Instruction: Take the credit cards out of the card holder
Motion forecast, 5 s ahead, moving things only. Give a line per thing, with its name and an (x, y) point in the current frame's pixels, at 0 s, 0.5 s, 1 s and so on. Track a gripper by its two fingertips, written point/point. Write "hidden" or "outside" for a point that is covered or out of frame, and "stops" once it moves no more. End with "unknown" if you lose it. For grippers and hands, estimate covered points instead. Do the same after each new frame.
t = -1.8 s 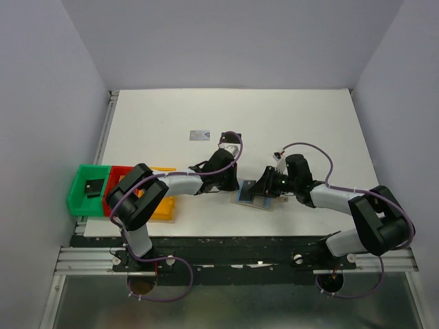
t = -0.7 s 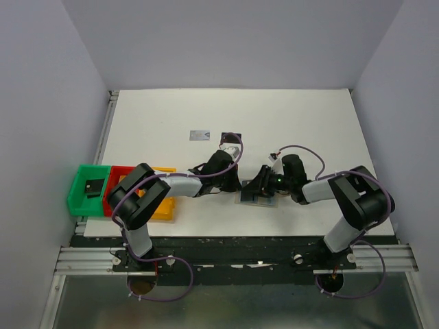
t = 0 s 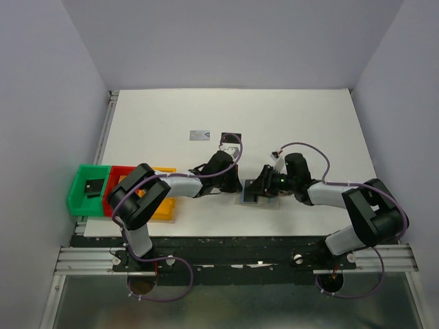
black credit card: (250, 191) (253, 191) (254, 191) (257, 192) (261, 192) (270, 183) (258, 199) (255, 211) (245, 192) (236, 173) (228, 159)
robot's left gripper: (242, 189)/(242, 189) (242, 189)/(242, 189) (242, 189)/(242, 189) (241, 189)/(241, 189) (239, 190)/(239, 190) (233, 177)/(251, 180) (234, 172)/(242, 187) (245, 196)/(244, 206) (247, 205)/(247, 208) (245, 201)/(245, 201) (218, 150)/(218, 150)
robot's right gripper: (246, 190)/(249, 192) (248, 191)/(251, 192) (252, 192)/(253, 192) (255, 191)/(255, 191) (260, 193)/(260, 193) (269, 184)/(269, 184) (258, 203)/(258, 203) (255, 214)/(255, 214) (253, 214)/(253, 214) (255, 209)/(261, 200) (272, 183)/(283, 177)

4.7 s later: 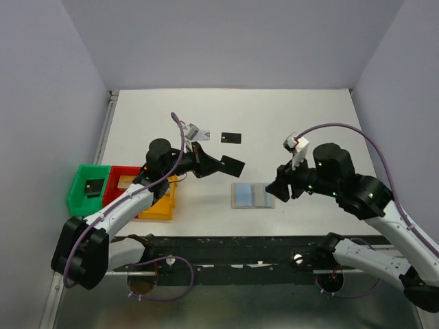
black credit card: (232, 166) (228, 157) (229, 153) stops
robot's left gripper: (227, 167)/(227, 167) (220, 150)/(220, 150) (225, 143)/(225, 143) (227, 147)/(227, 147) (227, 147)/(228, 147) (223, 150)/(227, 148) (207, 147)/(219, 142) (198, 145)/(217, 140) (194, 161)/(213, 155) (204, 170)/(222, 166) (241, 177)/(255, 181)
robot's right gripper: (266, 189)/(275, 180) (270, 184)/(281, 179) (266, 187)/(277, 181) (265, 187)/(276, 182) (264, 187)/(275, 182) (264, 187)/(275, 182) (269, 182)/(282, 178) (275, 189)/(290, 190) (273, 192)/(285, 194) (277, 194)/(277, 194) (272, 188)/(272, 188)

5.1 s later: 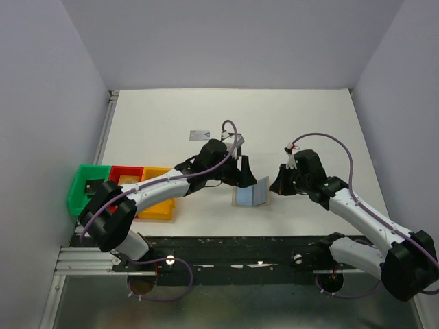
robot's left gripper: (243, 177)/(256, 182) (250, 184)/(259, 188) (252, 189)/(262, 193) (252, 191)/(262, 195) (253, 190)/(264, 195) (253, 190)/(264, 196) (252, 189)/(264, 195) (252, 188)/(264, 194) (253, 189)/(265, 195) (249, 188)/(261, 194) (242, 186)/(255, 192)

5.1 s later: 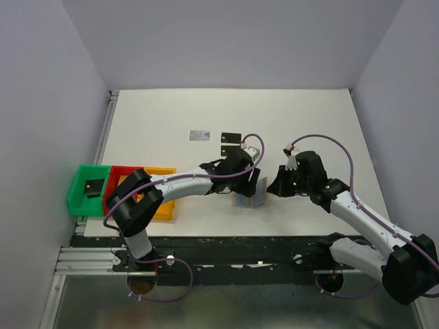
card holder with blue sleeves: (250, 193) (251, 194) (254, 195) (257, 197) stops
robot's left gripper: (241, 186)/(255, 192) (233, 181)/(247, 187) (231, 178)/(245, 182) (247, 183)/(249, 184) (244, 188)/(244, 188) (243, 189)/(243, 189) stops
robot's right gripper: (268, 189)/(268, 189) (270, 189)/(270, 189) (274, 180)/(284, 179) (255, 191)/(259, 191) (251, 193)/(255, 193) (252, 195)/(257, 196) (252, 196)/(257, 197) (251, 195)/(256, 196) (250, 195)/(254, 196) (249, 194)/(252, 196) (247, 194)/(249, 195)

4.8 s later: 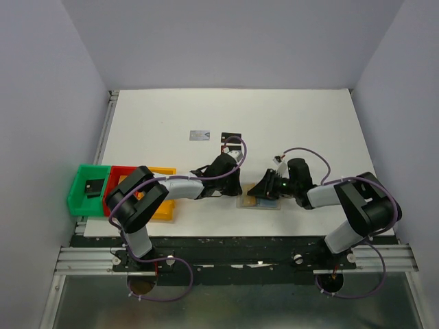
gold credit card: (250, 195) (250, 195) (251, 196) (251, 196) (253, 195) (254, 195) (256, 195) (258, 194) (269, 190) (270, 189) (264, 195)
robot's left gripper: (242, 192)/(242, 192) (242, 192)/(242, 192) (241, 191)/(244, 192) (242, 192)/(242, 192) (242, 192)/(242, 192) (242, 192)/(242, 192) (242, 192)/(242, 192) (242, 192)/(242, 192) (239, 192)/(240, 193) (237, 167)/(255, 172) (240, 170)/(245, 182)
robot's right gripper: (248, 193)/(250, 194) (246, 194)/(248, 196) (247, 196)/(249, 197) (248, 196)/(251, 198) (250, 196)/(252, 197) (251, 196)/(253, 197) (254, 195)/(255, 196) (257, 195)/(257, 195) (268, 196)/(268, 196) (277, 179)/(277, 179) (265, 197)/(265, 197)

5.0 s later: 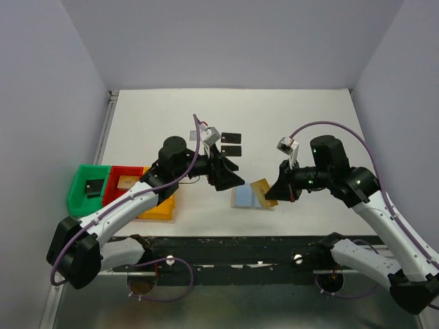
gold credit card: (264, 194) (263, 207) (263, 208) (261, 205) (250, 186) (250, 188) (255, 200) (256, 203) (256, 196) (255, 180) (254, 165)
robot's left gripper: (239, 169)/(245, 181) (253, 189)/(250, 202) (254, 197)/(252, 206) (255, 204)/(255, 204) (236, 176)/(236, 176) (243, 186)/(243, 186) (248, 198)/(248, 198) (250, 201)/(250, 201) (250, 188)/(250, 200) (222, 162)/(230, 171) (238, 159)/(240, 171)
robot's right gripper: (266, 196)/(266, 196) (264, 209)/(264, 209) (263, 211)/(263, 211) (262, 210)/(265, 205) (265, 180)/(273, 173) (258, 181)/(265, 172) (255, 195)/(258, 187) (253, 197)/(255, 192) (255, 191)/(255, 191) (261, 164)/(261, 164) (262, 152)/(262, 152)

